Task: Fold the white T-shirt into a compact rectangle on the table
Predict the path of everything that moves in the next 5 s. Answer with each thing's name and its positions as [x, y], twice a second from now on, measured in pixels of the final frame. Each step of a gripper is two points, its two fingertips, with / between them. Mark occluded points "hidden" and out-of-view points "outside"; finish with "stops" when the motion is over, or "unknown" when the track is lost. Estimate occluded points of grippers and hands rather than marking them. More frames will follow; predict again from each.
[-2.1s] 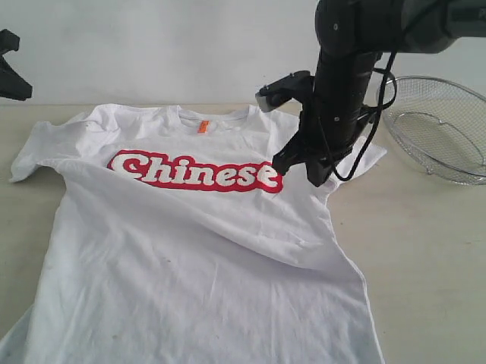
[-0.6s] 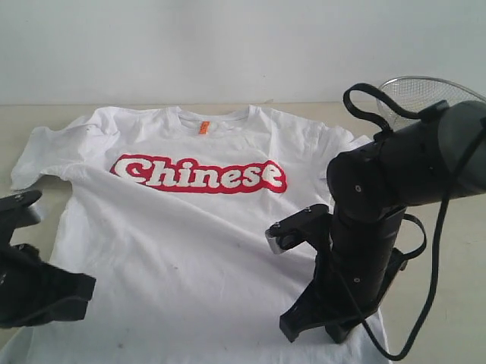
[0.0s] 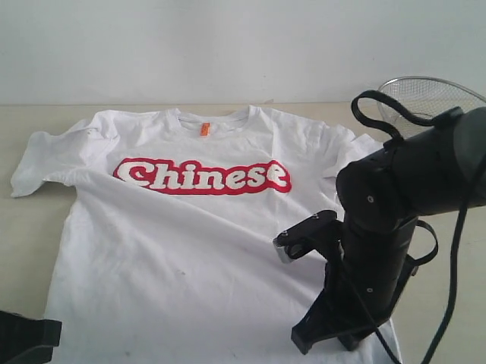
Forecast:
white T-shirt: [209, 244] [239, 262] [254, 272] [257, 274] [257, 274] [254, 272] [242, 263] [231, 254] [230, 251] [227, 249] [224, 247]
robot's left gripper: [49, 350]/[52, 350] outside [72, 263]/[76, 262] [91, 224]/[94, 223] [141, 175]/[144, 175] [163, 177]/[166, 177] [159, 165]/[161, 165] [128, 157]/[130, 156] [123, 142]/[125, 142] [121, 170]/[123, 170] [116, 168]/[118, 168]
robot's right gripper: [358, 354]/[358, 354] outside outside [364, 264]/[364, 264] [348, 210]/[348, 210] [322, 196]/[322, 196] [308, 185]/[308, 185] [291, 163]/[291, 163] [288, 154]/[288, 154] [297, 147]/[297, 147] [314, 151]/[314, 151]

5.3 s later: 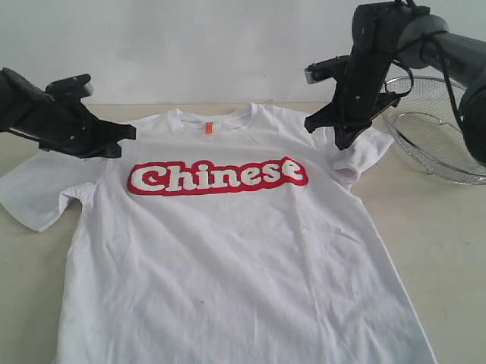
robot's right gripper: [340, 147]/[340, 147] [340, 126]/[348, 124] [337, 139]/[363, 133] [341, 157]/[362, 151] [354, 149]/[354, 149] [314, 132]/[314, 132] [292, 135]/[293, 135] [293, 144]/[293, 144] [282, 163]/[310, 157] [295, 120]/[308, 118] [317, 177]/[318, 177]

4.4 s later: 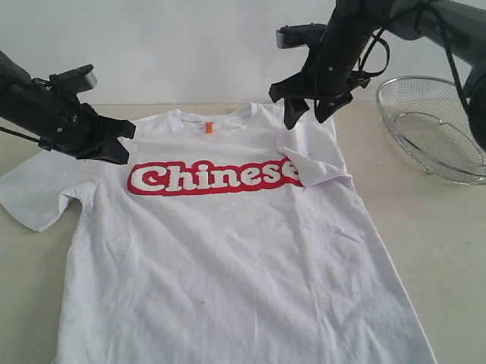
robot's right gripper: [287, 125]/[315, 120] [315, 165]/[315, 165] [310, 171]/[311, 171] [295, 184]/[315, 176] [308, 188]/[311, 187] [303, 184]/[304, 183] [290, 180]/[291, 180] [276, 182]/[306, 171] [304, 128]/[305, 128] [279, 135]/[284, 134] [263, 140]/[283, 135]

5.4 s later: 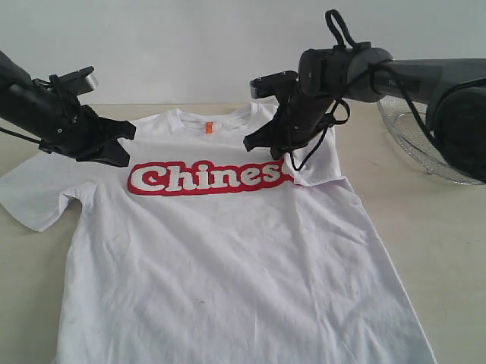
robot's left gripper: [126, 162]/[128, 162] [126, 163]/[128, 162] [127, 164]/[129, 164] [127, 164]/[129, 164] [127, 165]/[130, 164] [205, 140]/[207, 140] [236, 113]/[238, 113] [206, 141]/[208, 141] [203, 153]/[205, 153] [163, 105]/[165, 106] [16, 179]/[19, 178]
robot's right gripper: [272, 156]/[277, 154] [272, 146]/[272, 146] [273, 144]/[274, 144] [267, 140]/[267, 140] [269, 132]/[269, 132] [315, 141]/[315, 141] [343, 160]/[343, 160] [341, 208]/[341, 208] [356, 215]/[356, 215] [304, 134]/[304, 134] [299, 170]/[299, 170]

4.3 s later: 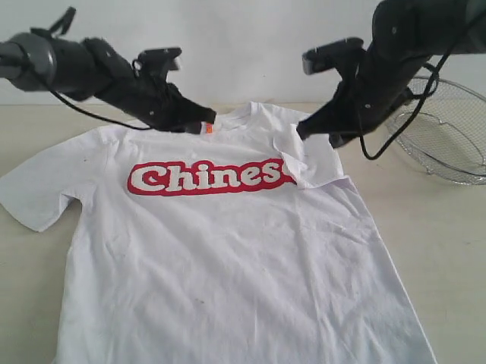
white T-shirt: [219, 247] [219, 247] [219, 247] [219, 247] [219, 247] [222, 248] [227, 249] [231, 251] stops
robot's left gripper: [200, 127]/[202, 128] [72, 158]/[74, 158] outside outside [28, 183]/[34, 179] [43, 142]/[44, 141] [134, 137]/[136, 136] [167, 163]/[172, 159] [174, 137]/[190, 120] [145, 155]/[146, 154] [96, 198]/[98, 197]
robot's right gripper: [333, 146]/[334, 146] [301, 166]/[301, 166] [287, 173]/[287, 173] [286, 183]/[286, 183] [285, 184]/[285, 184] [285, 185]/[285, 185] [284, 186]/[285, 186] [284, 186]/[285, 186] [278, 184]/[278, 184] [280, 184]/[280, 184] [381, 190]/[381, 190]

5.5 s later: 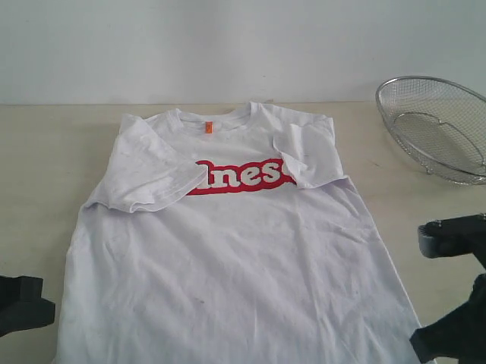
white T-shirt: [231, 252] [231, 252] [231, 252] [223, 243] [216, 233] [221, 222] [225, 211] [228, 202] stops
robot's left gripper: [51, 314]/[54, 313] [40, 321]/[43, 320] [39, 321]/[43, 320] [37, 318]/[40, 317] [32, 314]/[36, 313] [32, 314]/[35, 313] [31, 313]/[35, 312] [31, 313]/[35, 312] [31, 313]/[35, 312] [67, 310]/[70, 309] [128, 318]/[147, 309]
robot's right gripper: outside outside outside outside [347, 212]/[347, 212] [305, 133]/[305, 133] [315, 87]/[316, 87] [318, 94]/[319, 94] [321, 107]/[341, 108] [338, 111]/[339, 111] [342, 122]/[342, 122]

